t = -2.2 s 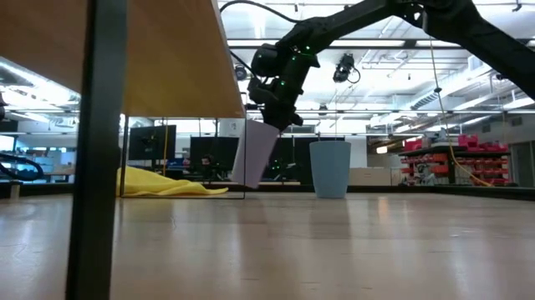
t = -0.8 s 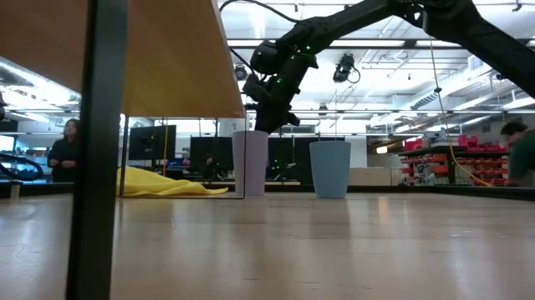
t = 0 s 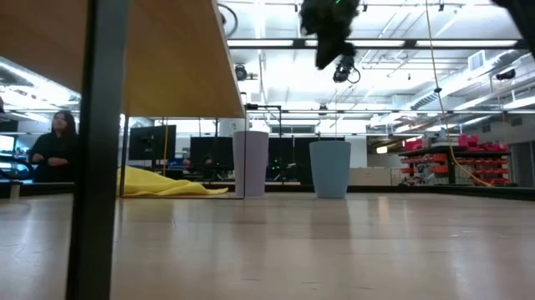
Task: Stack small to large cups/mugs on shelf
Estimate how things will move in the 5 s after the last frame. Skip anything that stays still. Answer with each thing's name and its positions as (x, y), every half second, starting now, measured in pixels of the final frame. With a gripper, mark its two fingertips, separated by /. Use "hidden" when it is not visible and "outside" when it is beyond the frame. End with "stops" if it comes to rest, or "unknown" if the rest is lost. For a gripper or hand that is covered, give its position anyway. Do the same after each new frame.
lavender cup: (250, 163) (250, 163) (250, 163) (250, 163) (250, 163) (251, 163) (252, 163) (260, 135) (273, 88) (286, 42) hidden
left gripper: (209, 83)/(216, 80) (249, 100)/(257, 96) (260, 115)/(267, 110) (250, 124)/(259, 122) (241, 132)/(249, 130) (238, 138)/(245, 136) (236, 145)/(241, 143) (240, 122)/(245, 119) (249, 79)/(253, 76) (257, 36)/(262, 32) outside
right gripper: (318, 67)/(322, 70) (371, 55)/(374, 57) (391, 77)/(396, 79) (389, 83)/(393, 84) (384, 82)/(388, 83) (382, 82)/(386, 83) (380, 81)/(384, 83) (379, 81)/(383, 82) (377, 81)/(381, 82) stops

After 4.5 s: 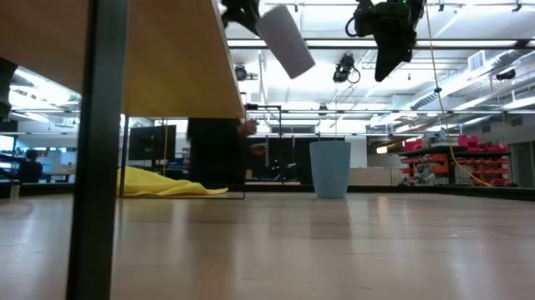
right gripper: (376, 81)/(380, 82) (374, 82)/(377, 83) (372, 83)/(375, 85) (370, 84)/(373, 85) (369, 82)/(373, 85) (367, 81)/(371, 83) (358, 76)/(362, 78) (348, 71)/(352, 73) stops

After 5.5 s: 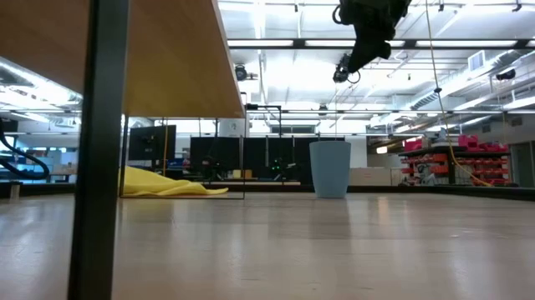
right gripper: (348, 71)/(352, 73) (344, 70)/(349, 73) (344, 70)/(349, 73) (344, 70)/(349, 73) (345, 70)/(349, 73) (346, 70)/(350, 73) (346, 70)/(350, 73) (346, 70)/(350, 73) (346, 70)/(350, 73) (347, 70)/(351, 73) (346, 113)/(352, 116)

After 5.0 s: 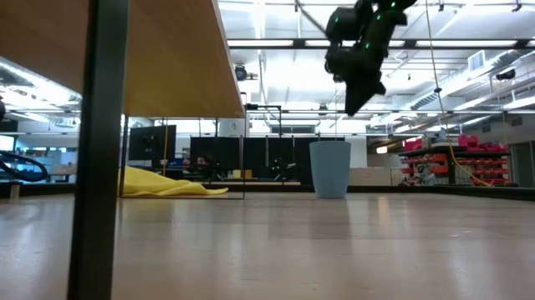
light blue cup: (330, 168) (330, 168) (330, 168) (331, 162) (332, 129) (329, 105) (304, 117) (279, 129) (261, 139) (246, 150) (239, 156)
right gripper: (346, 113)/(352, 116) (338, 137)/(346, 141) (333, 152)/(340, 155) (335, 147)/(339, 149) (341, 114)/(344, 115) (340, 89)/(343, 91) (313, 103)/(317, 105) (287, 116)/(290, 118) (269, 127)/(272, 129) (255, 138)/(258, 140) (248, 146)/(252, 147)

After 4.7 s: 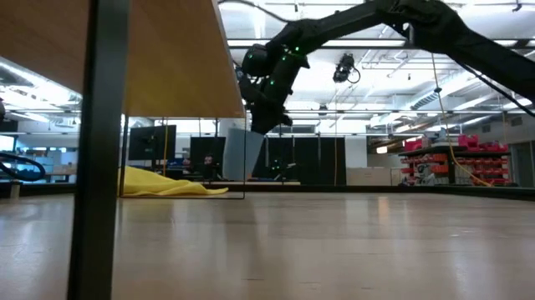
light blue cup: (241, 154) (238, 158) (235, 161) (234, 161) (232, 161) (232, 167) stops
left gripper: outside outside outside outside outside outside outside outside (207, 104)/(218, 101) (207, 111)/(218, 109) (207, 123)/(217, 122)
right gripper: (250, 143)/(253, 145) (247, 147)/(251, 149) (245, 150)/(248, 152) (242, 150)/(246, 152) (240, 150)/(243, 152) (239, 155)/(242, 157) (235, 152)/(240, 155) (241, 140)/(247, 144) (287, 91)/(292, 96) (320, 74)/(325, 78) (345, 78)/(349, 81)

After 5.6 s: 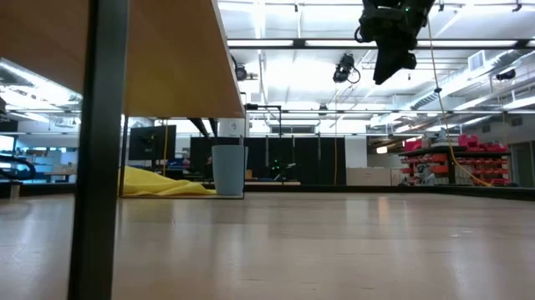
light blue cup: (230, 170) (230, 170) (229, 170) (231, 169) (254, 126) hidden hidden hidden hidden hidden hidden
left gripper: (207, 137)/(217, 137) (211, 147)/(218, 147) (211, 156)/(218, 156) (213, 158)/(218, 157) (234, 118)/(238, 116) outside outside outside outside outside outside
right gripper: (374, 83)/(379, 85) (369, 81)/(373, 84) (366, 78)/(370, 81) (365, 77)/(369, 80) (365, 77)/(368, 80) (365, 78)/(368, 81) (366, 79)/(369, 83) (366, 81)/(370, 84) (366, 81)/(370, 84) (365, 81)/(370, 84) (361, 78)/(365, 83)

